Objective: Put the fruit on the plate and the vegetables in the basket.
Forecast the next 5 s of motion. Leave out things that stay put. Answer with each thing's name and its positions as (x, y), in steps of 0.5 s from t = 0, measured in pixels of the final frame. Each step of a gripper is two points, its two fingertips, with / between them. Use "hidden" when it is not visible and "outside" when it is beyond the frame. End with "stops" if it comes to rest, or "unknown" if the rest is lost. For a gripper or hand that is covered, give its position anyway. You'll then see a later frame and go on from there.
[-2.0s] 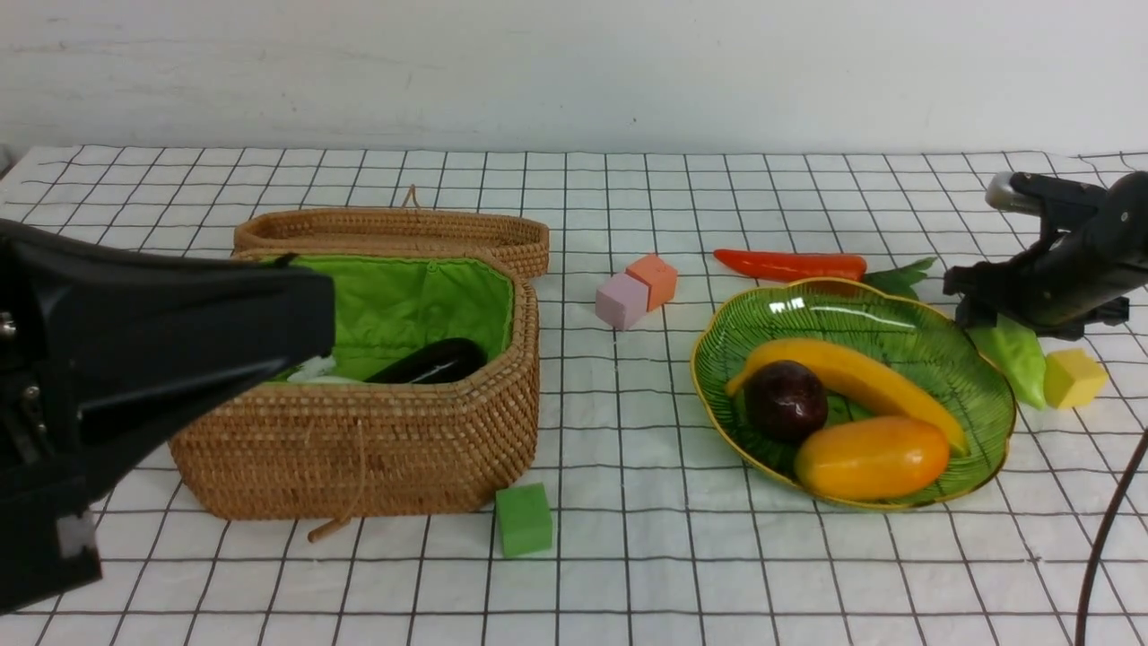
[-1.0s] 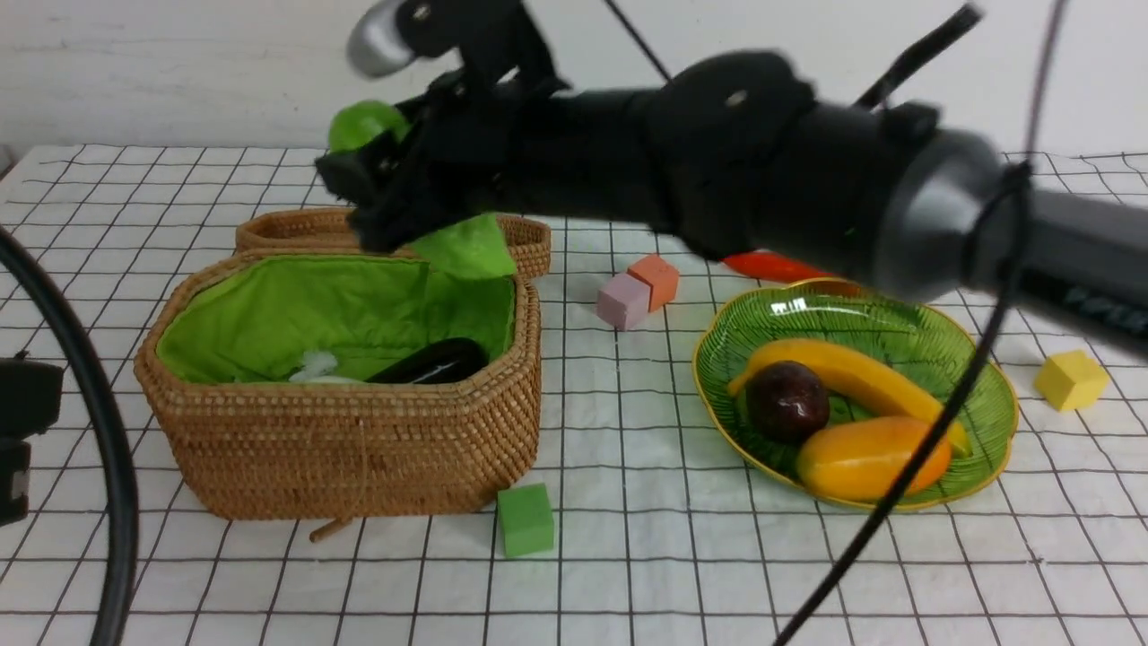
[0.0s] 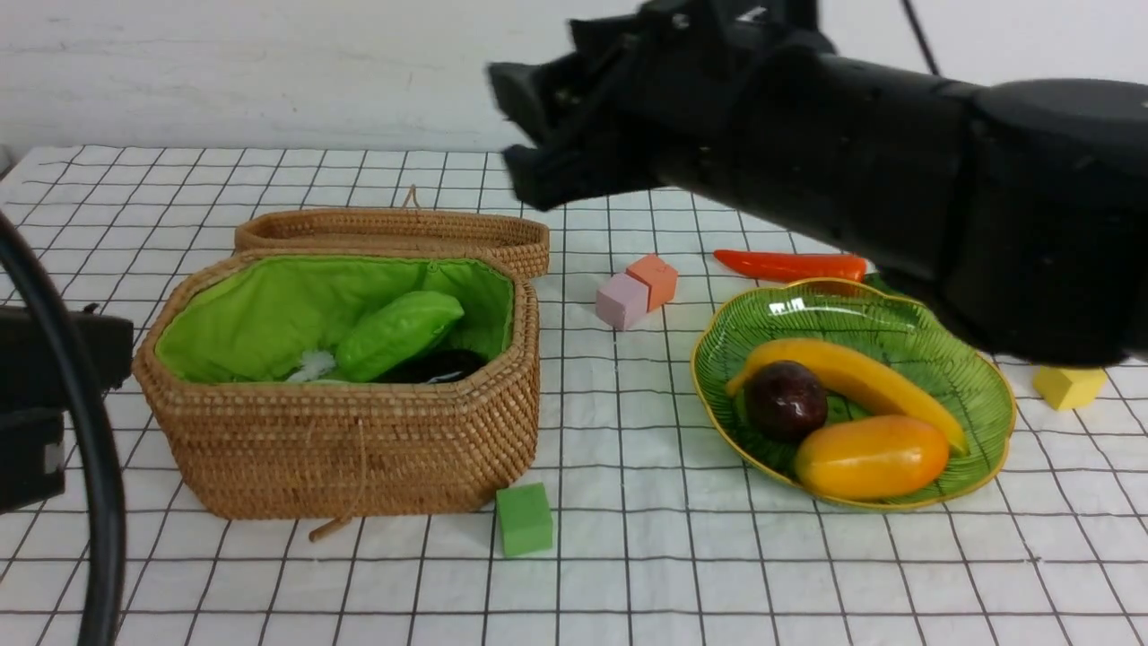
orange carrot with leaves: (820, 269) (820, 269) (820, 269) (820, 269) (820, 269) (820, 269) (844, 276) (866, 232) (880, 92) (623, 92) (435, 285)
orange mango: (872, 458) (872, 458) (872, 458) (872, 458) (872, 458) (872, 458) (864, 468) (854, 471) stops
robot's left gripper: (114, 342)/(117, 342) (136, 311)/(139, 311) (144, 306)/(147, 306) (155, 281)/(158, 282) (219, 316)/(222, 317) (241, 327)/(243, 328) (243, 327)/(245, 328) (247, 318)/(249, 318) (171, 302)/(174, 303) outside outside
robot's right gripper: (512, 92)/(589, 52) (1038, 57)/(1119, 32) (730, 82)/(776, 93) (961, 180)/(984, 175) (843, 202)/(855, 198) (765, 266)/(812, 239) (795, 278)/(840, 256) (838, 273)/(862, 262) (875, 99)/(905, 89) (352, 119)/(380, 88) (262, 273)/(300, 212)

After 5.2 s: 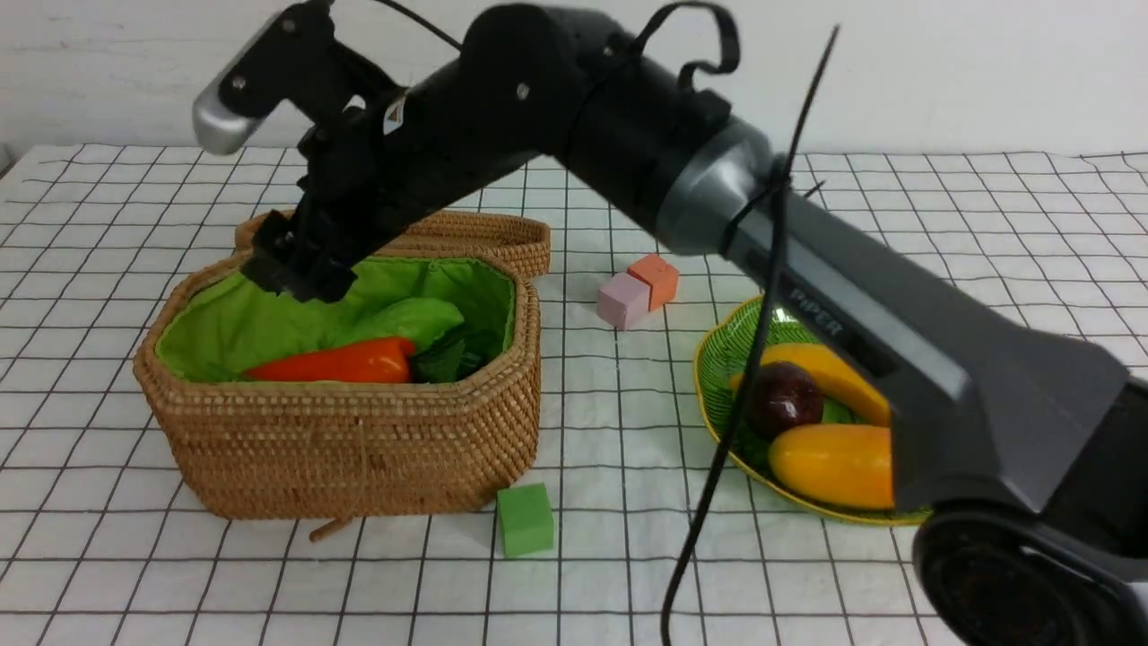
robot's right gripper: (260, 273)/(315, 193) (502, 88)/(507, 86) (886, 553)/(888, 552) (953, 633)/(957, 630) (1083, 528)/(1085, 528) outside outside stops

